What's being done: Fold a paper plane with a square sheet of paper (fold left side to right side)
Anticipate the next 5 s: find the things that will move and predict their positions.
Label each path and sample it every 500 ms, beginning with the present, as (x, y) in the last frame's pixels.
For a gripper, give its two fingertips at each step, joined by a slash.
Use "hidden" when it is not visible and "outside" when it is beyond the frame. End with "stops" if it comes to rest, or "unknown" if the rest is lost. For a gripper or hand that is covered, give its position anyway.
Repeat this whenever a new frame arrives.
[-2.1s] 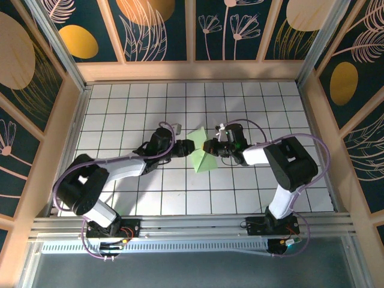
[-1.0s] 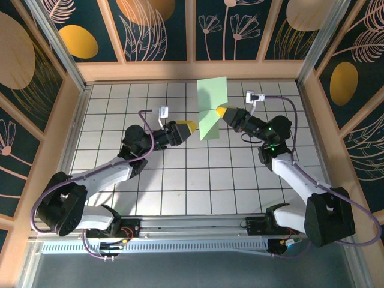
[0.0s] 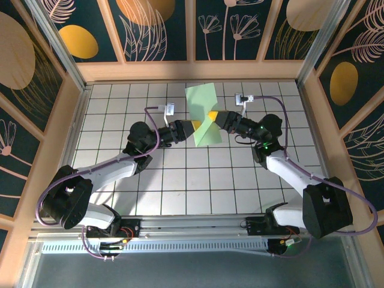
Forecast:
light green paper: (203, 115) (195, 122) (184, 138) (175, 157) (187, 164) (188, 164) (188, 164) (188, 164) (188, 164) (188, 163) (189, 160)
robot's left gripper: (200, 123)/(200, 123) (197, 123)/(197, 123) (179, 145)/(180, 145) (171, 162)/(171, 162) (190, 168)/(197, 169) (199, 157)/(210, 157) (173, 145)/(184, 140) (173, 147)/(183, 141) (173, 147)/(183, 141) (170, 147)/(181, 141) (168, 152)/(178, 146)
robot's right gripper: (209, 114)/(209, 113) (223, 109)/(230, 110) (248, 128)/(267, 137) (253, 133)/(271, 143) (249, 134)/(266, 144) (240, 136)/(254, 143) (209, 151)/(209, 151) (198, 164)/(198, 164) (197, 164)/(197, 164) (197, 164)/(197, 164) (198, 158)/(199, 158)

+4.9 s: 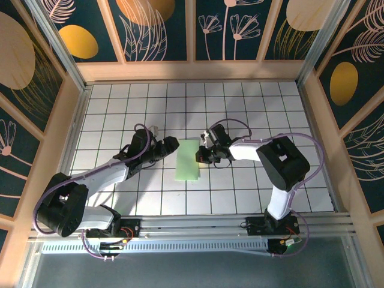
robot's left gripper: (167, 150)/(178, 143) (173, 163)/(180, 159) (181, 166)/(187, 163) (178, 160)/(186, 157) (178, 160)/(185, 158) (182, 161)/(188, 159) (184, 159)/(186, 158) (186, 157)/(186, 157) stops
robot's right gripper: (197, 160)/(197, 160) (200, 157)/(201, 157) (200, 157)/(200, 157) (200, 157)/(200, 157) (200, 157)/(200, 157) (200, 157)/(200, 157) (200, 157)/(200, 157) (199, 146)/(208, 144) (191, 175)/(203, 165) (189, 179)/(201, 167) (189, 171)/(193, 167)

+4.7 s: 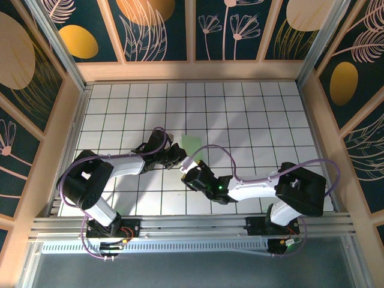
robot's left gripper: (187, 156)/(187, 156) (186, 157)/(188, 156) (172, 150)/(177, 146) (189, 146)/(190, 145) (191, 156)/(191, 156) stops
robot's right gripper: (186, 174)/(196, 165) (190, 169)/(190, 168) (193, 169)/(193, 169) (190, 177)/(190, 176) (190, 177)/(190, 177) (194, 175)/(195, 175) (198, 171)/(198, 171) stops

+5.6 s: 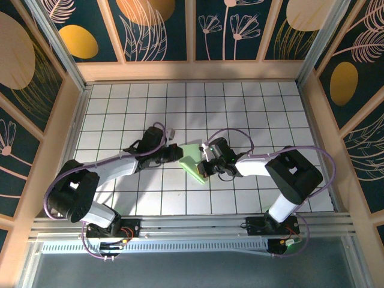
robot's left gripper: (183, 153)/(183, 153) (191, 164)/(191, 164) (191, 168)/(191, 168) stops
robot's right gripper: (199, 169)/(199, 169) (199, 169)/(199, 169) (198, 169)/(198, 169) (198, 169)/(198, 169) (197, 168)/(198, 168) (198, 161)/(204, 160) (197, 179)/(197, 179) (197, 180)/(197, 179) (197, 181)/(197, 181) (197, 183)/(197, 183) (199, 184)/(199, 184)

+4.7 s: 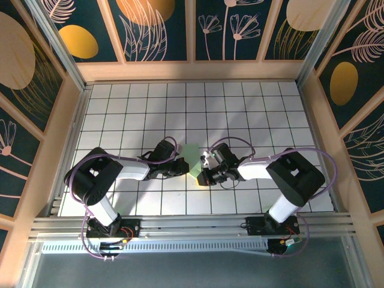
robot's left gripper: (188, 170)/(188, 170) (188, 170)/(188, 170) (188, 170)/(188, 170) (188, 170)/(188, 170) (188, 170)/(188, 170) (192, 175)/(192, 175) (193, 173)/(193, 173) (193, 172)/(193, 172) (192, 172)/(192, 172) (181, 161)/(181, 161) (171, 153)/(171, 153)

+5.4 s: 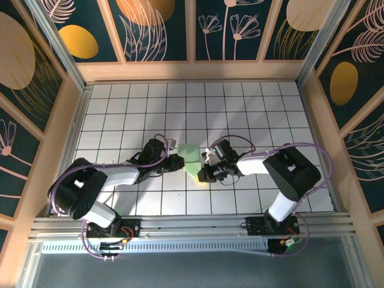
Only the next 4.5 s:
light green paper: (191, 160) (191, 160) (191, 160) (191, 160) (191, 160) (191, 160) (192, 159) (195, 154) (196, 151) (196, 151)
robot's left gripper: (184, 162)/(184, 162) (187, 169)/(187, 168) (187, 168)/(187, 168) (187, 168)/(187, 168) (187, 168)/(187, 168) (187, 168)/(187, 168) (188, 167)/(188, 167) (192, 160)/(192, 160) (184, 149)/(187, 148) (172, 149)/(180, 145)
robot's right gripper: (198, 181)/(198, 181) (198, 181)/(198, 181) (198, 178)/(198, 178) (192, 176)/(192, 176) (191, 176)/(191, 176) (195, 178)/(195, 178) (204, 184)/(204, 184) (211, 162)/(217, 162) (206, 157)/(212, 157) (201, 154)/(206, 153)

